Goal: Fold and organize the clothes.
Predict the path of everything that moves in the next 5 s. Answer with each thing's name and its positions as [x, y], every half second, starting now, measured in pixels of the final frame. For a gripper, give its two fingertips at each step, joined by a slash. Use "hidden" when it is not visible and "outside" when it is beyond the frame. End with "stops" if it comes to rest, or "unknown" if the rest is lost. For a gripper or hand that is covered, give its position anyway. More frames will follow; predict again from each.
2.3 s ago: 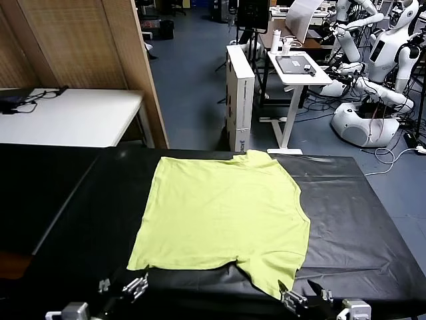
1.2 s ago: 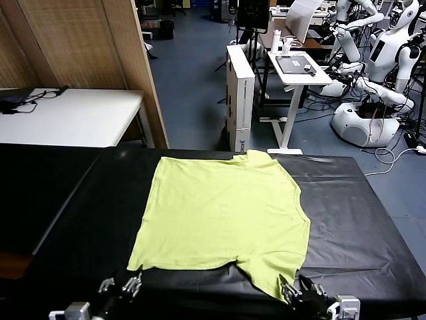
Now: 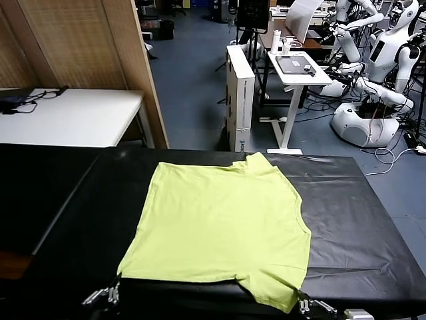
lime green T-shirt: [223, 227] [223, 216] [223, 206] [223, 202] [223, 202] [223, 202] [223, 202] [223, 202] [221, 207] [218, 223] [215, 231]
robot's left gripper: [120, 272]/[123, 272] [127, 244]/[130, 244] [134, 223]/[137, 222] [137, 215]/[140, 214] [137, 209]/[142, 208] [123, 224]/[148, 220] [125, 232]/[150, 228] [133, 234]/[148, 232] [133, 235]/[136, 235] [125, 262]/[128, 262] [119, 269]/[122, 269]
robot's right gripper: [300, 278]/[297, 278] [297, 239]/[295, 239] [296, 217]/[294, 217] [289, 209]/[287, 209] [299, 210]/[277, 209] [309, 223]/[283, 226] [310, 237]/[286, 241] [299, 240]/[296, 241] [305, 250]/[303, 250] [308, 260]/[305, 261] [312, 270]/[296, 274]

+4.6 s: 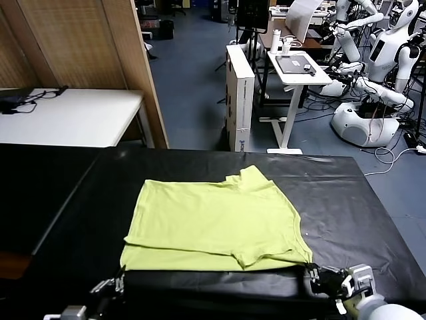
robot's left gripper: [124, 264]/[127, 264] [118, 270]/[123, 269] [92, 268]/[123, 264] [118, 225]/[144, 222] [123, 195]/[146, 191] [136, 186]/[157, 183] [135, 182]/[156, 180] [135, 182]/[156, 180] [140, 183]/[155, 182] [147, 184]/[150, 184] [142, 183]/[145, 183]
robot's right gripper: [308, 262]/[305, 263] [314, 270]/[294, 276] [318, 248]/[290, 255] [305, 194]/[281, 198] [284, 175]/[263, 180] [277, 174]/[257, 179] [277, 175]/[256, 180] [275, 177]/[255, 182] [270, 181]/[258, 183] [265, 184]/[263, 184] [267, 179]/[265, 179]

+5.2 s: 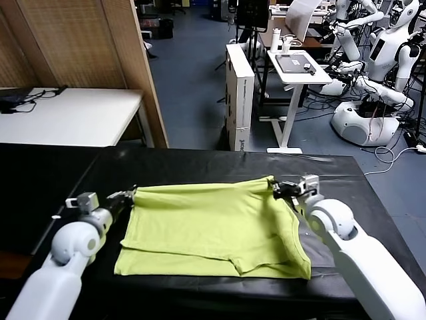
lime green T-shirt: [214, 231] [213, 242] [214, 246] [213, 247] [213, 248] [213, 248] [213, 248] [213, 248] [213, 245] stops
robot's left gripper: [136, 186]/[139, 186] [136, 203]/[139, 203] [131, 228]/[134, 228] [129, 246]/[133, 246] [101, 241]/[129, 240] [104, 222]/[130, 219] [117, 220]/[141, 217] [129, 221]/[141, 219] [132, 218]/[134, 217] [124, 217]/[136, 215] [115, 230]/[139, 226]
robot's right gripper: [272, 180]/[270, 180] [287, 208]/[285, 209] [283, 234]/[281, 235] [282, 242]/[279, 244] [298, 226]/[273, 235] [306, 213]/[282, 217] [301, 212]/[279, 213] [291, 213]/[285, 214] [293, 210]/[291, 210] [302, 197]/[284, 200] [311, 207]/[286, 216]

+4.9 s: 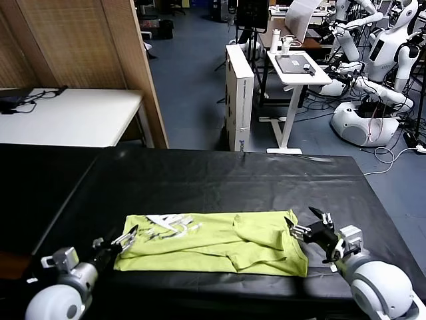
lime green T-shirt: [213, 243] [213, 243] [213, 243] [215, 243] [212, 243] [169, 239] [179, 238] [193, 240] [197, 240] stops
robot's left gripper: [113, 228]/[138, 224] [116, 237]/[139, 232] [122, 245]/[145, 240] [130, 246]/[146, 242] [135, 245]/[138, 244] [84, 225]/[87, 224] [127, 223]/[130, 222] [191, 225]/[194, 225] [215, 225]/[218, 224] [221, 230]/[224, 230] [212, 230]/[236, 227]
robot's right gripper: [310, 207]/[285, 216] [313, 215]/[286, 222] [313, 214]/[287, 221] [311, 215]/[284, 222] [310, 214]/[284, 220] [311, 215]/[285, 220] [315, 218]/[288, 222] [315, 220]/[288, 224] [314, 221]/[287, 225] [313, 222]/[287, 227] [305, 218]/[279, 224]

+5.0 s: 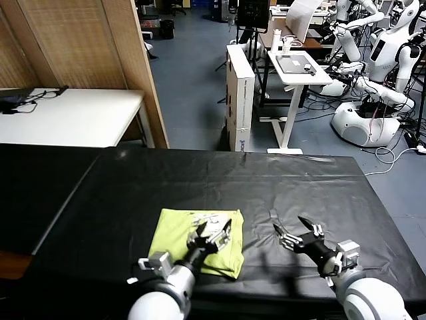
lime green T-shirt: [198, 241] [198, 241] [198, 241] [198, 241] [198, 241] [198, 241] [198, 241] [200, 241] [186, 237] [143, 221] [114, 203]
robot's left gripper: [212, 230]/[236, 227] [159, 206]/[185, 207] [147, 210]/[173, 211] [146, 213]/[173, 214] [146, 214]/[173, 215] [144, 213]/[170, 214] [145, 223]/[170, 220] [150, 231]/[173, 226] [164, 228]/[170, 226] [125, 212]/[128, 211] [100, 186]/[104, 186]
robot's right gripper: [305, 218]/[279, 224] [269, 217]/[246, 228] [246, 235]/[228, 260] [241, 247]/[225, 274] [236, 254]/[228, 267] [237, 260]/[235, 263] [258, 228]/[236, 246] [275, 213]/[251, 227] [278, 211]/[254, 224] [282, 209]/[258, 220] [283, 212]/[258, 222]

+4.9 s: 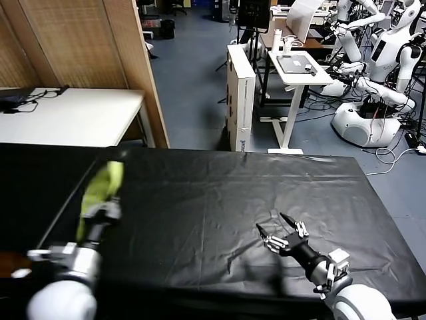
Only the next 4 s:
lime green T-shirt: [99, 197] [171, 227] [172, 228] [172, 228] [188, 227] [214, 225] [230, 224] stops
robot's left gripper: [78, 185]/[82, 185] [197, 217]/[200, 217] [201, 215]/[228, 220] [163, 192]/[193, 197] [156, 194]/[185, 197] [149, 195]/[179, 199] [144, 209]/[173, 210] [125, 250]/[156, 253] [115, 262]/[147, 265]
robot's right gripper: [283, 211]/[259, 221] [280, 214]/[256, 224] [263, 224]/[241, 228] [233, 233]/[212, 232] [216, 235]/[214, 234] [257, 225]/[255, 225] [296, 209]/[274, 213] [321, 216]/[291, 222] [322, 263]/[290, 266]

